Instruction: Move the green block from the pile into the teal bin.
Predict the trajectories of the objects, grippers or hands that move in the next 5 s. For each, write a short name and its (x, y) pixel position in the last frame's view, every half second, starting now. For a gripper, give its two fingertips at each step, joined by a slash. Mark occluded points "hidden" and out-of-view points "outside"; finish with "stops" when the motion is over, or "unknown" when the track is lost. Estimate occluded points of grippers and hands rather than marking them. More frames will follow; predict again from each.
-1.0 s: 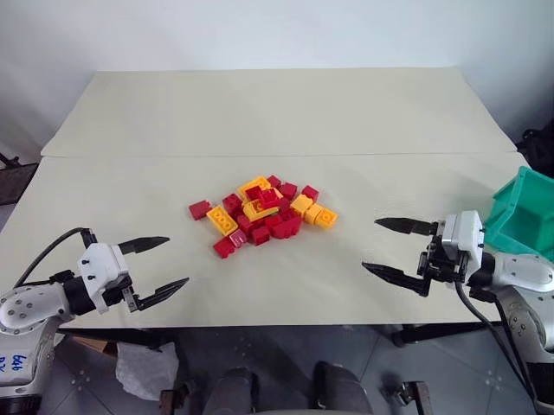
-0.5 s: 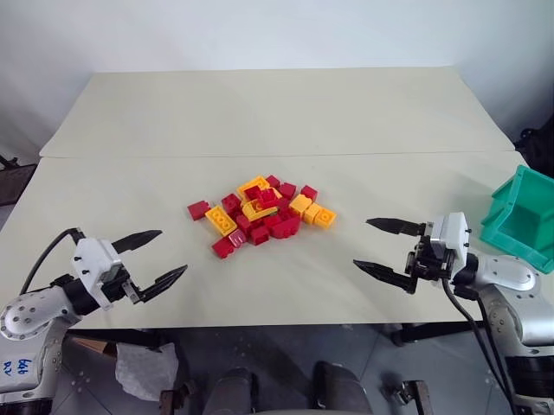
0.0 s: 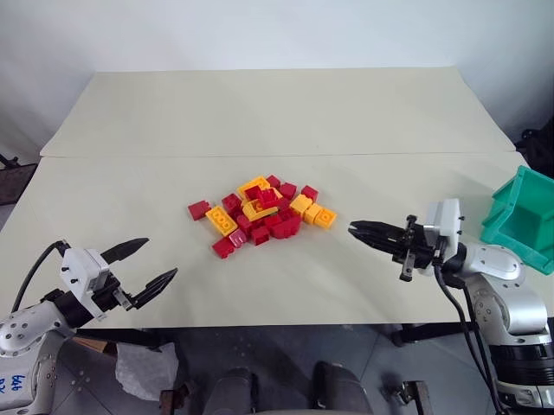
green block: hidden hidden (253, 208) (253, 208) (253, 208) (254, 208) (255, 204) (263, 184) (427, 141) (533, 200) (521, 220)
yellow rectangular block: (253, 188) (244, 188) (228, 181) (221, 176) (221, 176) (222, 176) (223, 175) (228, 174) (232, 173) (230, 174) (236, 173)
yellow curved block: (260, 208) (251, 210) (247, 194) (247, 188) (247, 188) (248, 188) (248, 188) (252, 188) (256, 187) (255, 187) (260, 186)
red square block: (267, 198) (259, 199) (247, 182) (245, 173) (245, 173) (247, 173) (248, 173) (252, 171) (256, 170) (255, 171) (260, 170)
small red block: (253, 194) (244, 195) (240, 186) (222, 192) (222, 192) (222, 192) (223, 192) (229, 190) (232, 189) (231, 190) (236, 189)
left gripper: (149, 239)/(178, 268) (164, 235)/(192, 267) (166, 236)/(194, 267) (167, 236)/(196, 266) (165, 237)/(195, 267) (167, 235)/(197, 265) (169, 233)/(199, 263) (183, 224)/(211, 257) (233, 213)/(252, 252) (255, 210)/(268, 252) (249, 210)/(262, 252)
right gripper: (350, 223)/(348, 229) (257, 215)/(255, 219) (251, 194)/(249, 196) (247, 213)/(245, 217) (260, 215)/(257, 224) (261, 193)/(250, 216) (259, 194)/(249, 210) (267, 171)/(261, 188) (440, 131)/(422, 150) (534, 195)/(534, 204) (499, 194)/(492, 207)

